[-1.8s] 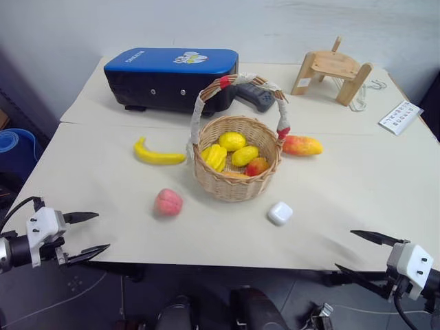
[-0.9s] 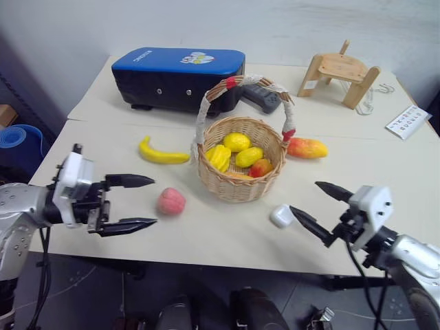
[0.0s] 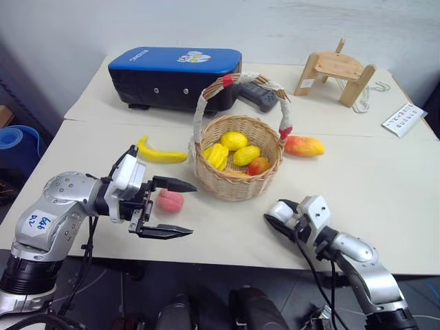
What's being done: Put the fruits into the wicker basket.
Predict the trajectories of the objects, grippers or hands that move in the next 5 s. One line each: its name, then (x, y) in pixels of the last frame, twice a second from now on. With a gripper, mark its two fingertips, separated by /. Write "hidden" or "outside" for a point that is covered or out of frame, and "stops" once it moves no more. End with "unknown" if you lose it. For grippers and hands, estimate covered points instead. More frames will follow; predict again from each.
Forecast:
white earbud case: (281, 212) (397, 202) (400, 204) (401, 209) (404, 212) (406, 214) (405, 213) (406, 213) hidden hidden (410, 218)
pink peach: (170, 200) (172, 200) (168, 200) (170, 200) (174, 199) (175, 199) (168, 196) (206, 163) (238, 151) (244, 162) (249, 164)
yellow banana: (159, 153) (162, 153) (159, 153) (160, 153) (165, 153) (166, 153) (166, 153) (167, 153) stops
red-yellow mango: (303, 146) (306, 146) (304, 144) (305, 146) (309, 148) (311, 149) (310, 148) (311, 149) (310, 148) (311, 149) (315, 151)
wicker basket: (239, 149) (241, 149) (237, 148) (239, 149) (244, 150) (246, 150) (245, 150) (246, 150) (245, 150) (247, 150) (251, 151)
left gripper: (197, 190)/(193, 232) (202, 185)/(200, 226) (194, 173)/(195, 212) (96, 164)/(111, 186) (119, 178)/(125, 206) (158, 184)/(156, 214) (178, 185)/(174, 208) (216, 150)/(221, 169) (203, 132)/(216, 157) (129, 150)/(146, 177) (111, 157)/(123, 180)
right gripper: (278, 200)/(263, 214) (389, 192)/(374, 195) (431, 191)/(395, 192) (321, 191)/(298, 222) (296, 203)/(280, 242) (284, 206)/(272, 246) (286, 203)/(270, 239) (315, 186)/(290, 211) (326, 175)/(298, 197) (309, 177)/(284, 207) (300, 176)/(277, 211)

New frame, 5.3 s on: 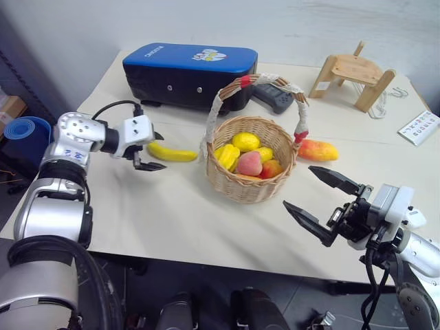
pink peach: (250, 164) (247, 163) (243, 162) (248, 164) (247, 164) (247, 164) (246, 162) (244, 161) (244, 160) (238, 157) (235, 157)
yellow banana: (170, 153) (168, 153) (159, 168) (188, 149) (255, 145) (256, 144) (245, 151) (238, 156) (238, 155) (231, 153) (227, 153)
red-yellow mango: (317, 151) (313, 149) (310, 148) (314, 150) (313, 150) (314, 151) (314, 149) (313, 147) (314, 145) (306, 143) (304, 147)
wicker basket: (252, 151) (248, 150) (245, 149) (250, 151) (249, 151) (250, 151) (248, 150) (248, 149) (248, 147) (241, 146) (237, 146)
left gripper: (164, 139)/(167, 167) (176, 151)/(184, 171) (173, 162)/(177, 174) (206, 141)/(213, 161) (279, 136)/(284, 161) (261, 125)/(263, 146) (195, 111)/(202, 133) (147, 102)/(158, 123) (169, 110)/(177, 130) (182, 105)/(189, 127) (186, 105)/(191, 130)
right gripper: (308, 167)/(283, 201) (322, 171)/(291, 199) (324, 169)/(291, 199) (349, 164)/(313, 190) (364, 167)/(326, 191) (371, 167)/(331, 189) (381, 154)/(341, 176) (374, 142)/(339, 162) (311, 135)/(301, 149) (301, 135)/(295, 152) (302, 137)/(293, 157)

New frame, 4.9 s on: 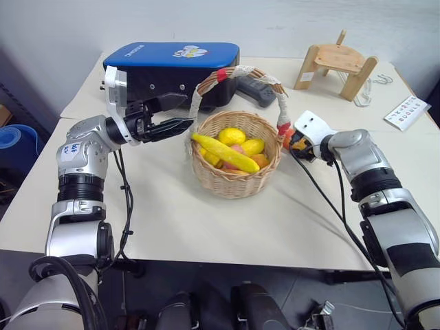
white earbud case: hidden (404, 206) hidden hidden (402, 208) hidden hidden (409, 211) (410, 212) (412, 215) (415, 219)
pink peach: (234, 157) (238, 157) (241, 159) (240, 158) (239, 159) (244, 163) (302, 163) (345, 160) (344, 161) (357, 167) (362, 171)
yellow banana: (226, 153) (231, 153) (234, 154) (233, 154) (230, 155) (229, 158) (288, 157) (333, 150) (333, 151) (344, 157) (350, 158)
red-yellow mango: (300, 141) (318, 173) (241, 132) (249, 135) (252, 139) (257, 144) (323, 146) (371, 146) (369, 148) (387, 163) (393, 173)
wicker basket: (236, 146) (241, 146) (245, 146) (243, 146) (243, 148) (246, 152) (310, 152) (358, 150) (358, 150) (370, 159) (374, 163)
left gripper: (188, 97)/(195, 120) (177, 138)/(176, 168) (175, 140)/(179, 171) (172, 135)/(177, 165) (165, 131)/(172, 160) (163, 129)/(171, 157) (180, 128)/(185, 157) (190, 131)/(193, 159) (188, 134)/(191, 163) (168, 177)/(171, 208) (164, 199)/(166, 231)
right gripper: (297, 132)/(289, 150) (320, 159)/(307, 187) (246, 124)/(228, 146) (282, 135)/(263, 164) (301, 134)/(283, 157) (269, 137)/(263, 142) (341, 135)/(336, 139) (403, 135)/(388, 142) (413, 138)/(376, 151) (414, 181)/(384, 208) (377, 204)/(359, 238)

